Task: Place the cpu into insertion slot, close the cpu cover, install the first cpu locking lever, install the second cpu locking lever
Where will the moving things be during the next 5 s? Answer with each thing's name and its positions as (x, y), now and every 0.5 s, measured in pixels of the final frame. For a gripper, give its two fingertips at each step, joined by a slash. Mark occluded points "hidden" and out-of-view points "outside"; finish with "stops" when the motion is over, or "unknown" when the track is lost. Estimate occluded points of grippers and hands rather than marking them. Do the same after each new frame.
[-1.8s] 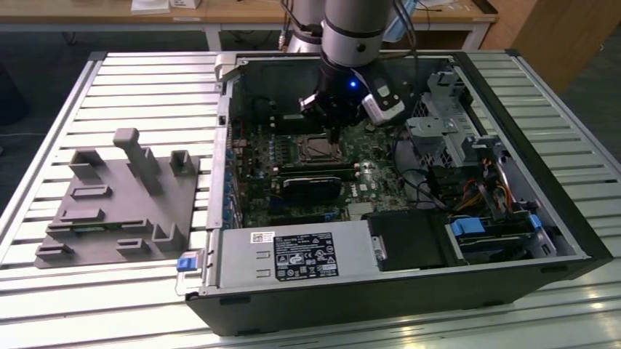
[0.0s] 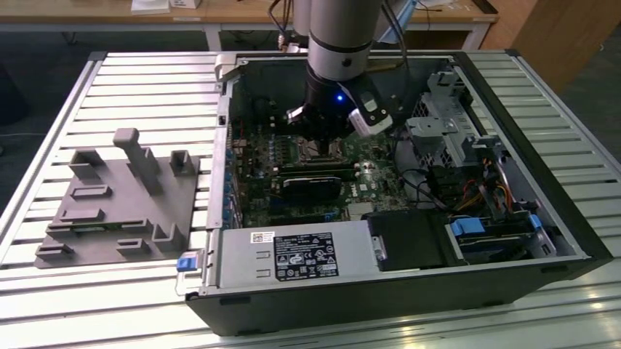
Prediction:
gripper: (322, 157)/(322, 157) (314, 159)/(314, 159) (311, 161)/(311, 161) (311, 163)/(310, 163) (310, 161)/(310, 161) (309, 163)/(308, 163) (308, 165)/(307, 165) (307, 167)/(306, 167) stops

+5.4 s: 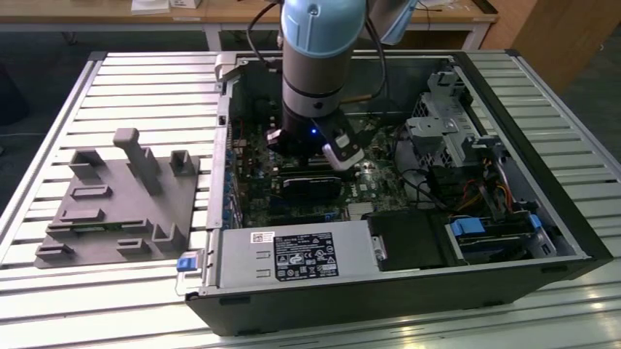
gripper: (303, 168)/(303, 168) (303, 169)/(302, 169) (302, 169)/(302, 169) (301, 168)/(301, 168) (300, 168)/(300, 168) (299, 167)/(299, 167) (298, 167)/(298, 167) (298, 167)/(297, 167) (298, 166)/(298, 166) (298, 160)/(298, 160) (298, 153)/(298, 153)

